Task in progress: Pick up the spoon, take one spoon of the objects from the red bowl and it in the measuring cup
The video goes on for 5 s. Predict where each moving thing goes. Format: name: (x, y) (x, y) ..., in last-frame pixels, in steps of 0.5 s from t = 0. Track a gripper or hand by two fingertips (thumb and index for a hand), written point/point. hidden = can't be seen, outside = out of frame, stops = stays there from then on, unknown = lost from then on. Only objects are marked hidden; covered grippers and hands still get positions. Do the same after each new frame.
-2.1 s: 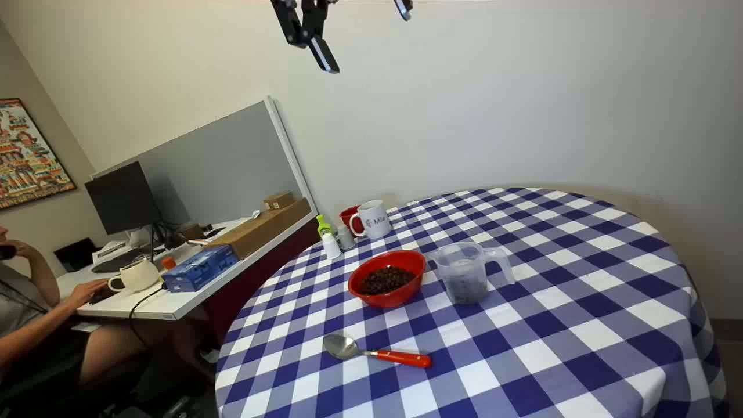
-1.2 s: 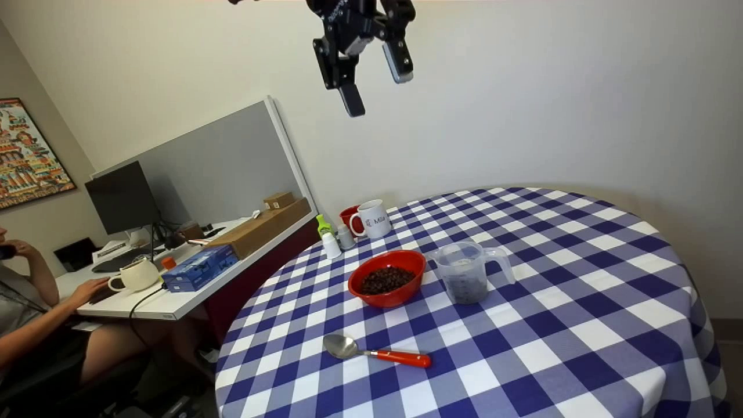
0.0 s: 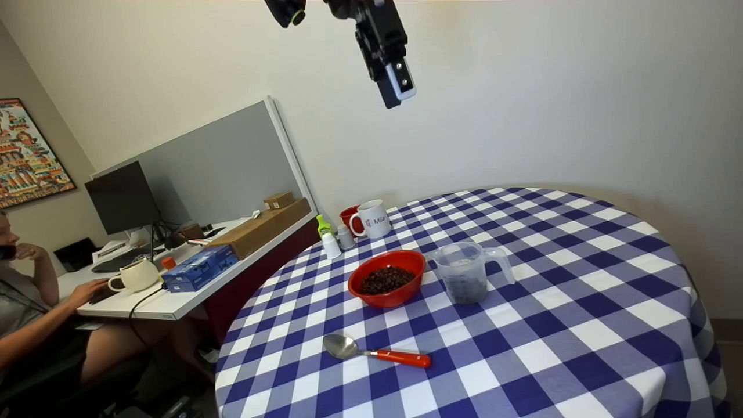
gripper: (411, 98)/(398, 108) (430, 117)/(413, 130) (414, 178)/(425, 173) (420, 227)/(437, 214) (435, 256)/(449, 239) (422, 268)/(433, 246) (416, 308)/(429, 280) (420, 340)/(433, 309) (415, 368)/(429, 335) (422, 369)/(431, 346) (427, 366)/(431, 357)

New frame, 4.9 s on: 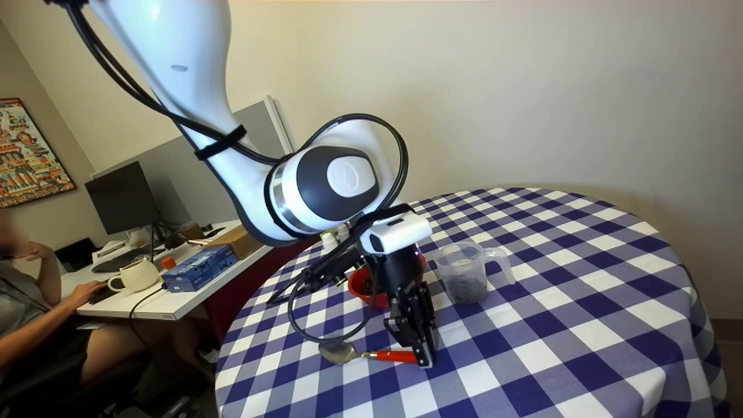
metal spoon with red handle: (374, 354) (375, 353) (392, 309) (395, 269) (393, 252) (397, 263) (399, 282) (402, 277) (413, 250) (425, 222) (426, 218)
red bowl of dark beans: (388, 279) (388, 279) (388, 277) (393, 268) (394, 265) (394, 268) stops
gripper: (427, 366)/(431, 357) (428, 365)/(432, 356) (445, 304)/(447, 296) (439, 246)/(440, 239) (434, 224)/(435, 219) (443, 231)/(443, 226) (447, 264)/(448, 259) (453, 242)/(453, 237) (471, 176)/(469, 173) (458, 165)/(456, 163) (439, 175)/(439, 172)

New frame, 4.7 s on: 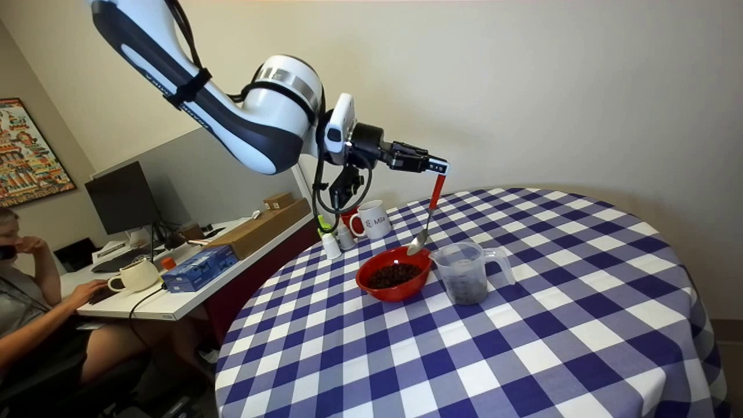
metal spoon with red handle: (428, 212) (425, 221) (421, 229) (418, 237) (413, 247) (415, 254) (415, 257) (414, 257) (412, 258) (411, 257) (418, 247)
gripper: (448, 168)/(447, 166) (440, 180)/(439, 177) (439, 193)/(439, 189) (431, 199)/(431, 195) (428, 214)/(429, 209) (436, 224)/(438, 219) (453, 224)/(455, 220) (453, 224)/(457, 220) (447, 228)/(450, 224) (441, 235)/(445, 231) (458, 227)/(463, 223)

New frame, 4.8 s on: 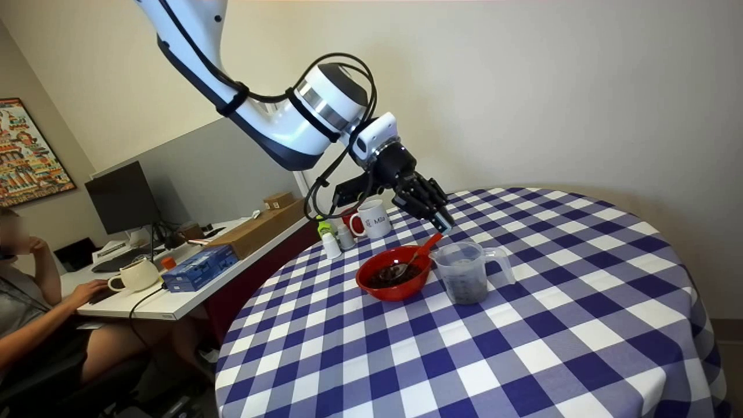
metal spoon with red handle: (411, 257) (429, 234) (448, 212) (471, 205) (492, 204) (491, 205) (490, 205) (488, 200) (477, 197) (470, 193) (451, 198)
gripper: (450, 232)/(454, 228) (465, 215)/(471, 211) (485, 190)/(491, 186) (515, 182)/(522, 177) (539, 179)/(547, 174) (535, 179)/(541, 175) (536, 167)/(540, 162) (532, 152)/(536, 147) (511, 150)/(513, 145) (503, 144)/(504, 139) (494, 143)/(494, 139)

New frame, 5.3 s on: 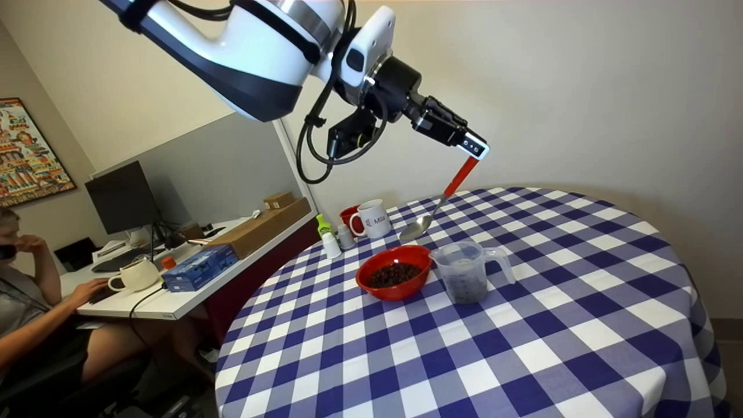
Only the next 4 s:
metal spoon with red handle: (441, 201) (406, 250) (376, 291) (360, 321) (366, 344) (370, 351) stops
human hand on the left: (17, 248)/(16, 240) (17, 248)/(16, 240) (17, 248)/(16, 240) (17, 248)/(16, 240) (15, 248)/(12, 240) (14, 248)/(9, 241) (37, 253)/(36, 247) (81, 263)/(86, 256) (120, 271)/(130, 265)
gripper: (486, 153)/(486, 149) (465, 220)/(467, 214) (434, 264)/(439, 256) (407, 321)/(413, 313) (413, 359)/(421, 351) (409, 376)/(421, 364) (419, 339)/(438, 315) (423, 283)/(426, 269) (358, 217)/(352, 211)

